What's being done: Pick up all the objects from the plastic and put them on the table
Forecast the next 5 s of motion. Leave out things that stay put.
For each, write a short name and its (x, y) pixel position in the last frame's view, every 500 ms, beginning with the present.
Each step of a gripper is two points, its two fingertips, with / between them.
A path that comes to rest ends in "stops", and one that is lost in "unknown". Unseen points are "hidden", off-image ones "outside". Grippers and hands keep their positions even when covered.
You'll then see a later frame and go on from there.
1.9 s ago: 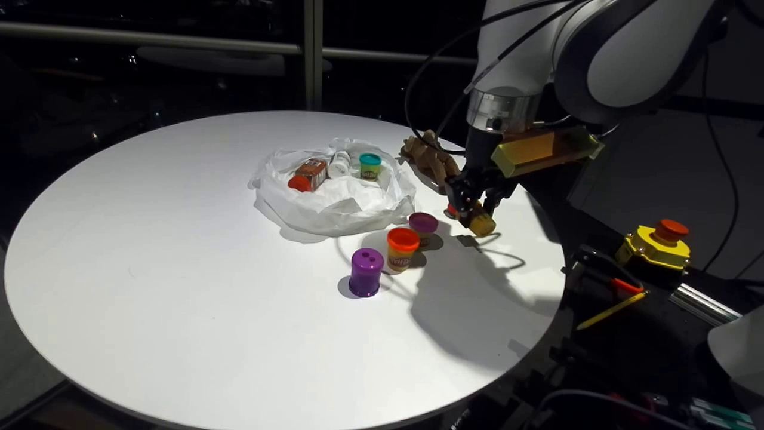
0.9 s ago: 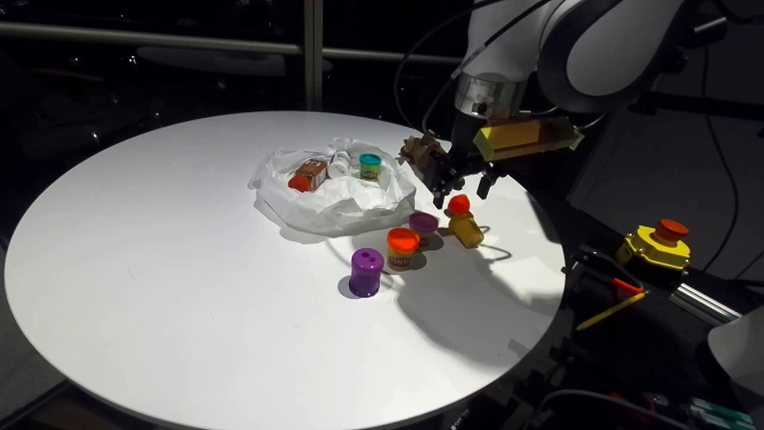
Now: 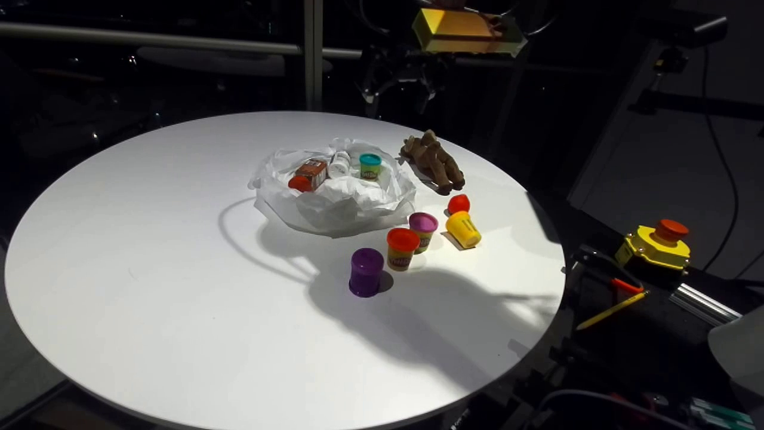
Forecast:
play-doh tub with teal lid: (370, 167) (370, 167) (370, 167) (370, 167) (370, 167) (369, 167) (366, 165) (364, 164) (361, 148) (374, 172) (399, 229)
gripper: (416, 109)/(372, 113) (393, 137)/(351, 144) (387, 155)/(346, 158) (388, 159)/(348, 158) (386, 161)/(347, 156) (384, 162)/(347, 156) (374, 165)/(353, 161) (375, 165)/(355, 161) (369, 149)/(347, 144) (383, 135)/(357, 128) (419, 190)/(390, 191)

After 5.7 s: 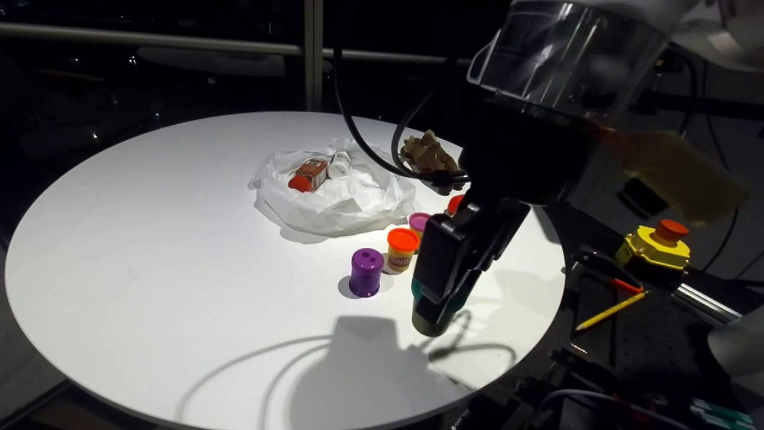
play-doh tub with teal lid: (432, 305) (424, 297) (417, 290) stops
small white bottle: (339, 164) (339, 164) (339, 164) (339, 164) (339, 164) (339, 164) (339, 164) (339, 164) (339, 165) (340, 157) (337, 131)
gripper: (454, 294)/(428, 314) (440, 295)/(417, 310) (432, 281)/(406, 293) (430, 216)/(384, 224) (407, 154)/(361, 153) (377, 148)/(335, 147) (366, 149)/(327, 146) (360, 158)/(321, 154) (361, 160)/(324, 157) (352, 165)/(331, 163) (347, 145)/(327, 140)

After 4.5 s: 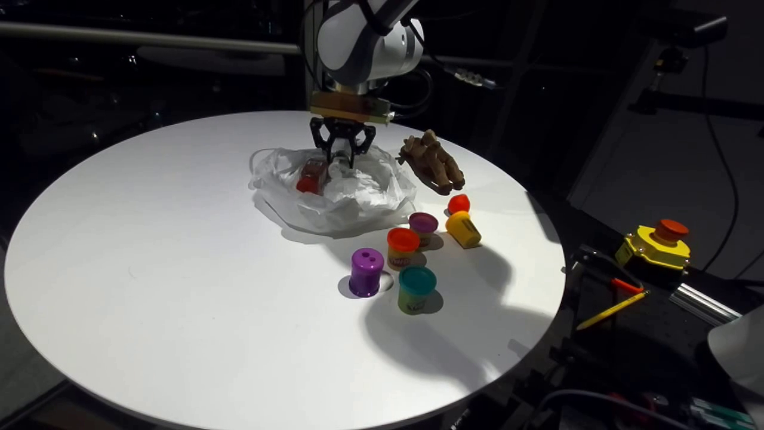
small white bottle: (340, 156) (337, 130) (356, 142) (417, 159) (440, 165) (437, 175) (438, 188) stops
gripper: (352, 165)/(331, 163) (347, 141)/(327, 136) (363, 135)/(340, 131) (428, 161)/(407, 163) (456, 159)/(437, 164) (444, 168)/(425, 174) (446, 179)/(427, 187) (451, 172)/(424, 184) (421, 112)/(379, 116) (369, 144)/(323, 141) (349, 162)/(307, 158)

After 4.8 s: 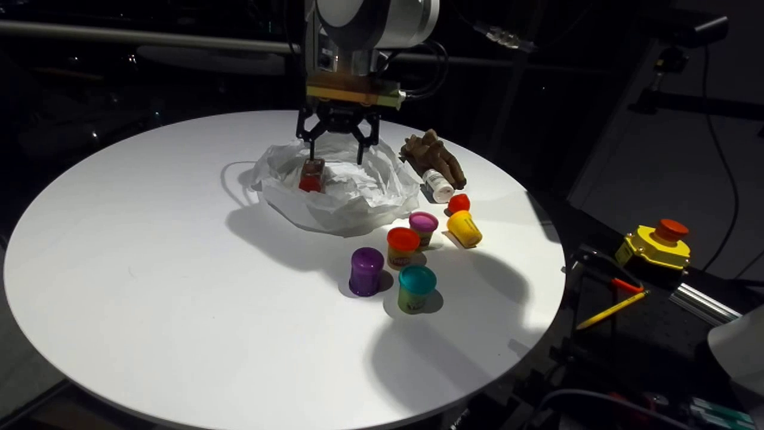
spice bottle with red cap: (312, 176) (312, 176) (311, 176) (310, 176) (314, 153) (341, 133) (411, 147) (498, 177) (519, 173) (515, 193) (511, 196)
gripper: (358, 162)/(315, 159) (336, 156)/(294, 151) (332, 166)/(293, 163) (324, 174)/(302, 173) (327, 153)/(304, 151) (347, 123)/(322, 120) (412, 125)/(388, 126) (507, 166)/(480, 169) (531, 166)/(504, 166) (526, 184)/(502, 186) (529, 199)/(505, 202)

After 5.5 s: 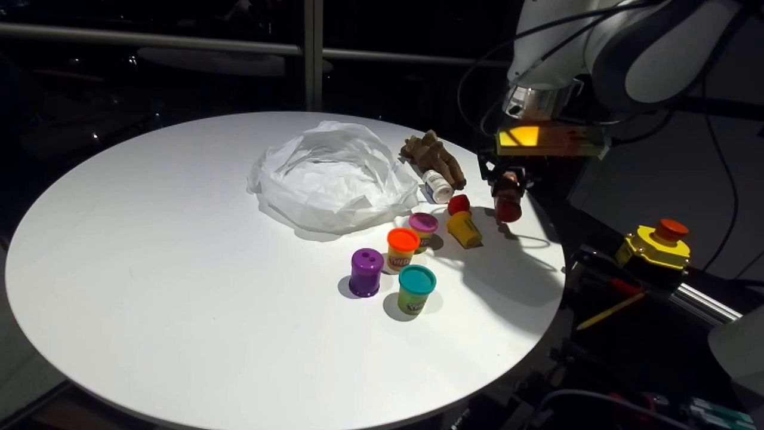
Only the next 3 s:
spice bottle with red cap: (507, 198) (492, 163) (491, 173) (495, 172) (489, 196) (486, 195) (482, 195)
gripper: (518, 193)/(494, 192) (502, 159)/(481, 157) (501, 169)/(480, 170) (506, 166)/(485, 168) (503, 190)/(478, 195) (492, 183)/(455, 190) (479, 157)/(442, 164)

